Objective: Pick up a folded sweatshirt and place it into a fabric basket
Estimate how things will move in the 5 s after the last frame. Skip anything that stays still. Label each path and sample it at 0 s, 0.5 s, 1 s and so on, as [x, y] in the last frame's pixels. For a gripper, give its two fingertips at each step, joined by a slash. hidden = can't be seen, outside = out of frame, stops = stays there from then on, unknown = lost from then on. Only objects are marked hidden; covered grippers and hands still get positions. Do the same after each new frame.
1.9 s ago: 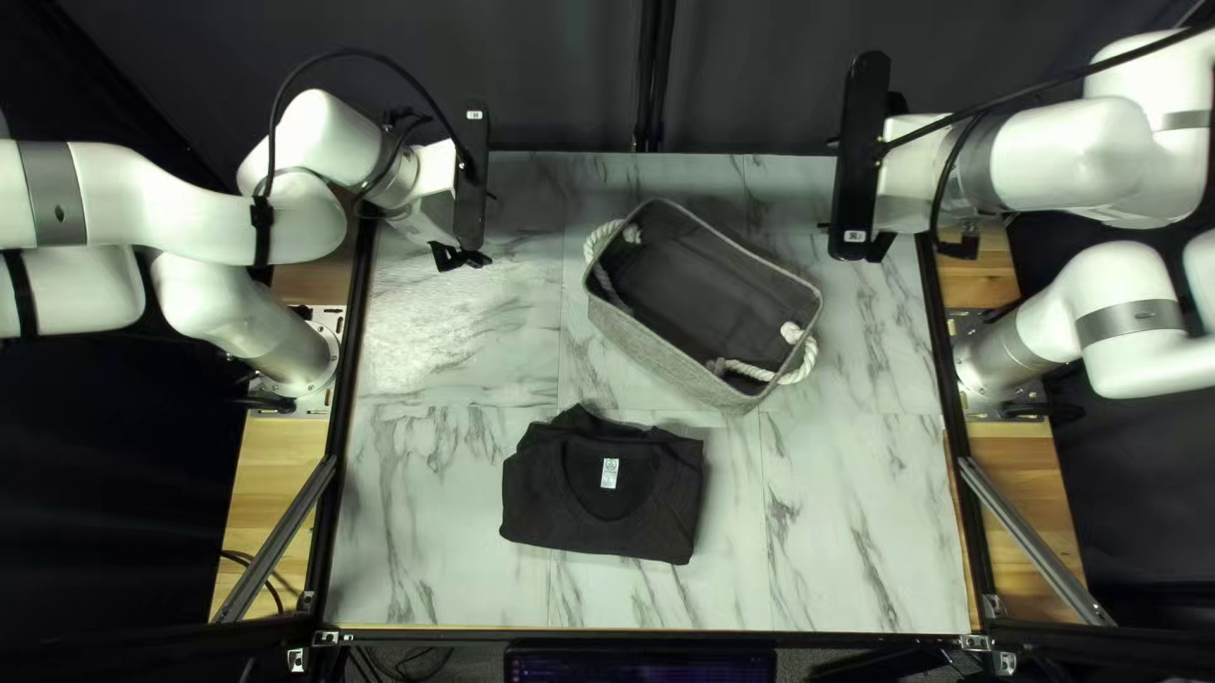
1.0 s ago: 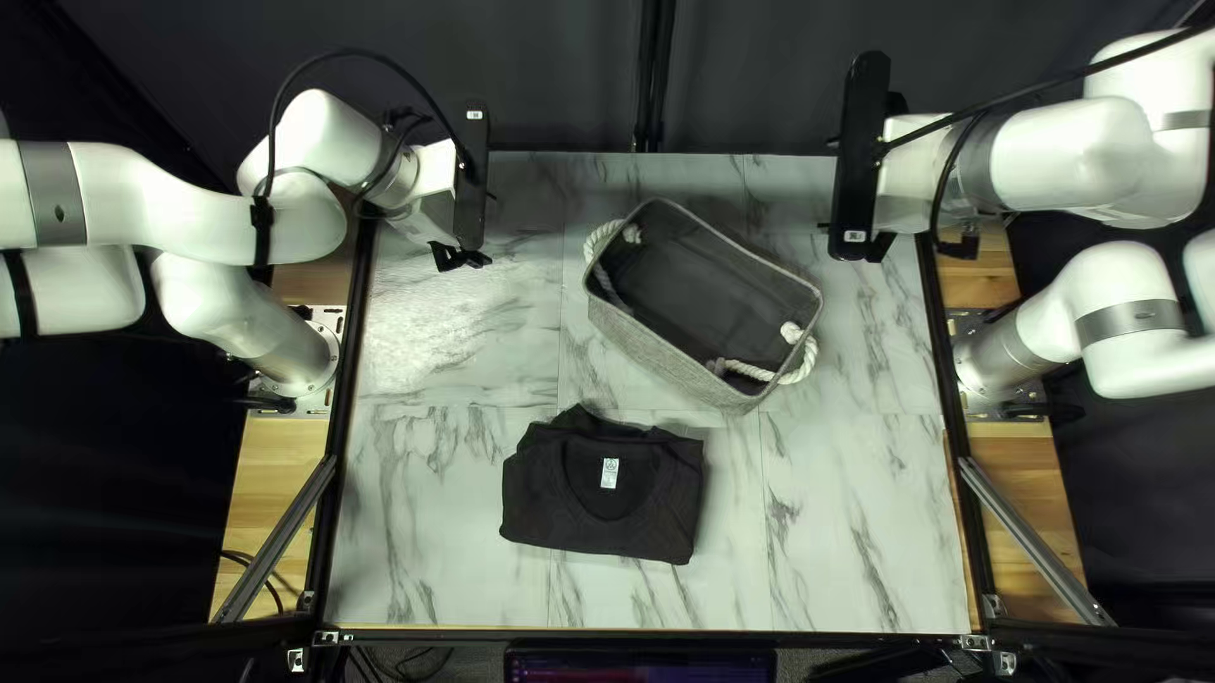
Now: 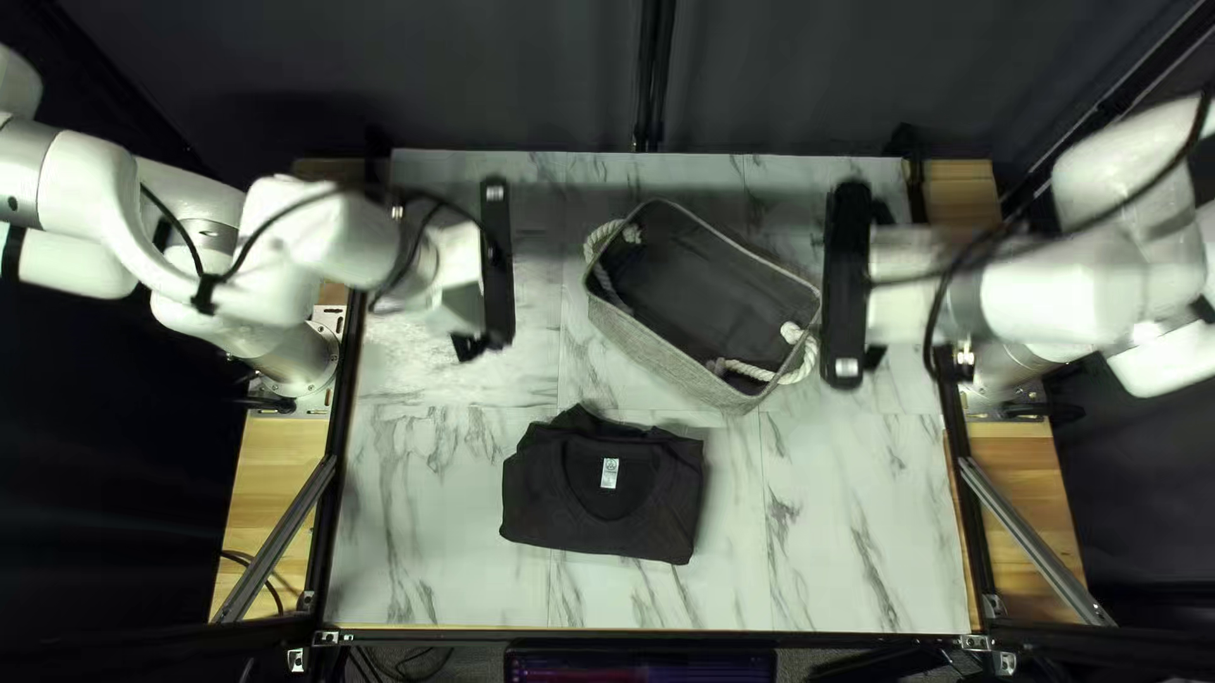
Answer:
left gripper: [503, 345]/[511, 279] [492, 430]/[505, 361] [504, 443]/[515, 375] [508, 452]/[522, 387] [493, 456]/[516, 394] [510, 457]/[536, 399] [514, 457]/[539, 400] [513, 457]/[537, 400] [516, 460]/[542, 404] [525, 467]/[554, 414] [529, 469]/[558, 418]
right gripper: [809, 334]/[814, 247] [775, 413]/[768, 328] [768, 440]/[751, 357] [763, 464]/[732, 381] [738, 467]/[715, 385] [696, 489]/[683, 417] [675, 499]/[667, 432] [670, 501]/[664, 434] [668, 501]/[662, 434] [656, 502]/[652, 434] [647, 504]/[644, 436]

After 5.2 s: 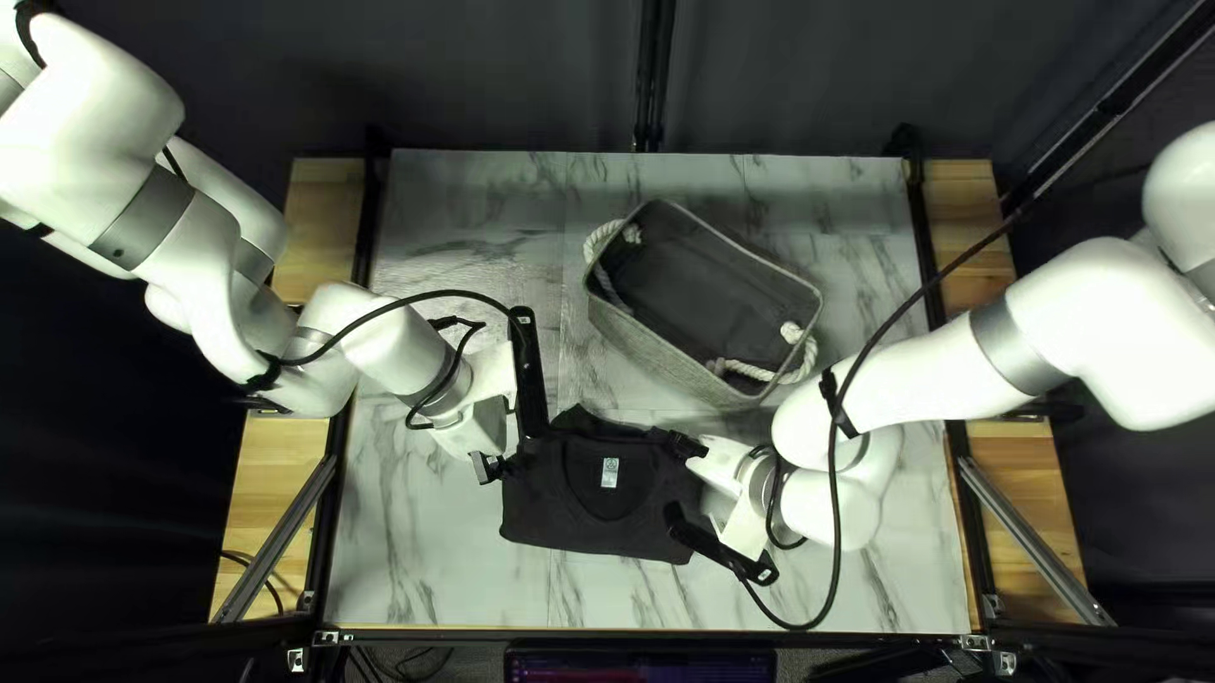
right gripper: [645, 505]/[644, 436] [638, 506]/[637, 438] [636, 507]/[636, 438] [636, 507]/[636, 438] [636, 507]/[636, 438] [636, 507]/[636, 438] [638, 507]/[638, 438] [638, 508]/[638, 440] [635, 507]/[637, 444] [637, 498]/[641, 455] [640, 488]/[644, 472]

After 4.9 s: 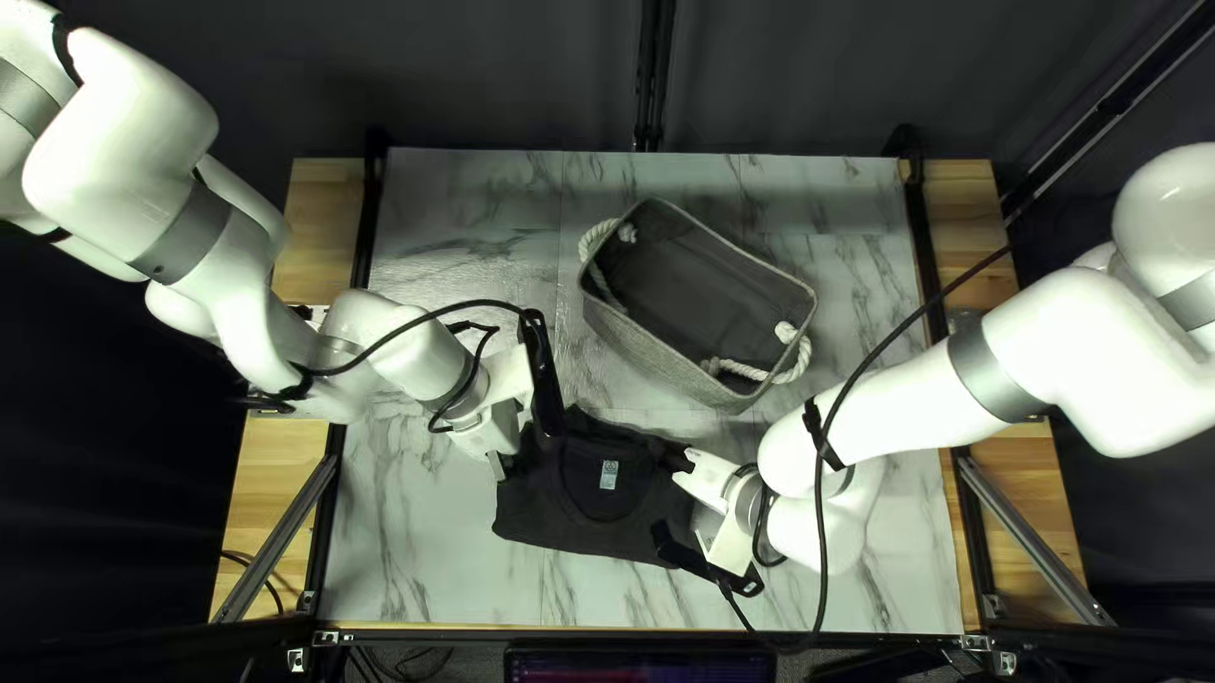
left gripper: [545, 467]/[575, 421] [553, 466]/[583, 421] [556, 465]/[587, 421] [549, 463]/[585, 423] [547, 465]/[573, 440] [545, 470]/[557, 460] [543, 472]/[553, 465] [550, 476]/[560, 468] [541, 479]/[552, 473] stops

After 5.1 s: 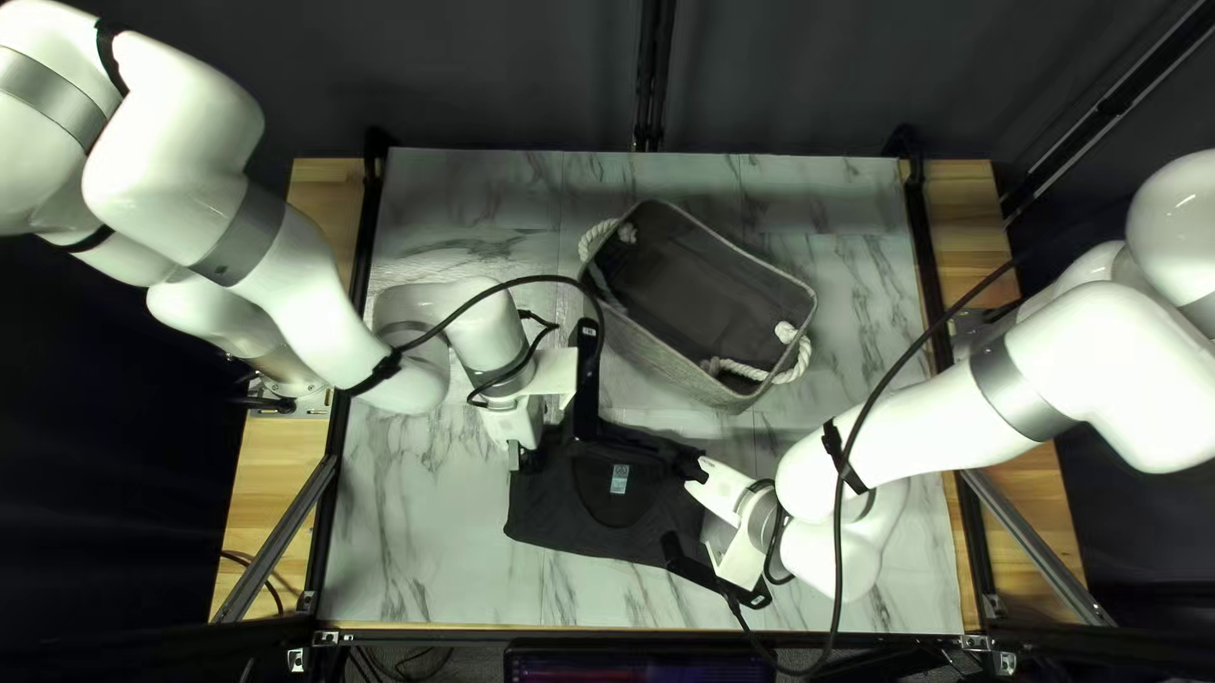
black folded sweatshirt: [609, 491] [609, 491] [610, 492] [611, 493] [612, 472] [632, 383] [668, 293] [685, 273] [691, 280] [696, 287] [692, 299]
left gripper: [532, 474]/[543, 469] [543, 482]/[554, 476] [541, 484]/[552, 479] [538, 486]/[550, 481] [535, 453]/[546, 448] [563, 340]/[575, 336] [607, 238]/[618, 235] [625, 217]/[636, 216] [631, 228]/[642, 226] [637, 238]/[649, 236] [633, 253]/[646, 251]
right gripper: [655, 488]/[659, 472] [655, 488]/[659, 472] [656, 487]/[660, 472] [656, 486]/[660, 471] [663, 466]/[666, 451] [686, 379]/[691, 365] [723, 285]/[729, 272] [739, 263]/[745, 250] [743, 271]/[749, 257] [747, 278]/[753, 265] [742, 294]/[748, 280]

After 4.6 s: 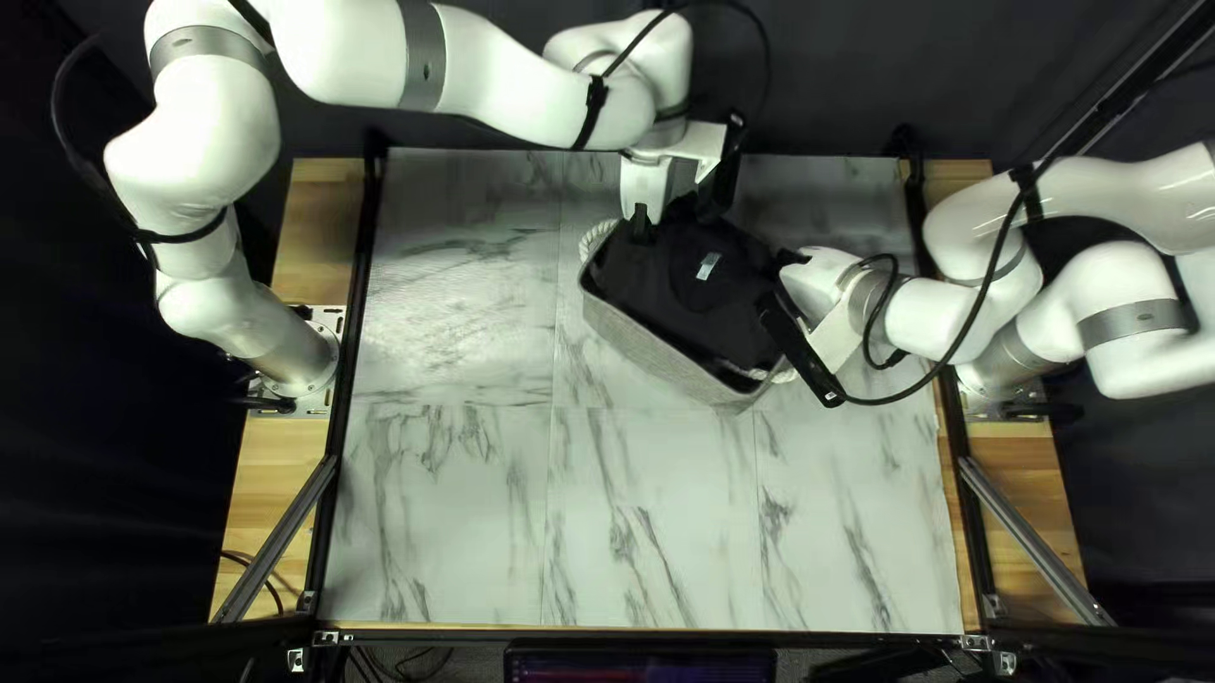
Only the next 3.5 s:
black folded sweatshirt: [697, 288] [692, 300] [687, 312] stops
left gripper: [638, 239]/[649, 237] [633, 255]/[646, 253] [628, 271]/[642, 269] [620, 277]/[661, 269] [598, 287]/[663, 267] [548, 327]/[609, 287] [501, 396]/[547, 336] [488, 423]/[530, 359]
right gripper: [748, 279]/[754, 266] [741, 296]/[748, 282] [734, 313]/[742, 298] [734, 328]/[741, 286] [748, 328]/[751, 261] [788, 289]/[777, 217] [818, 233]/[795, 167] [812, 216]/[792, 148]

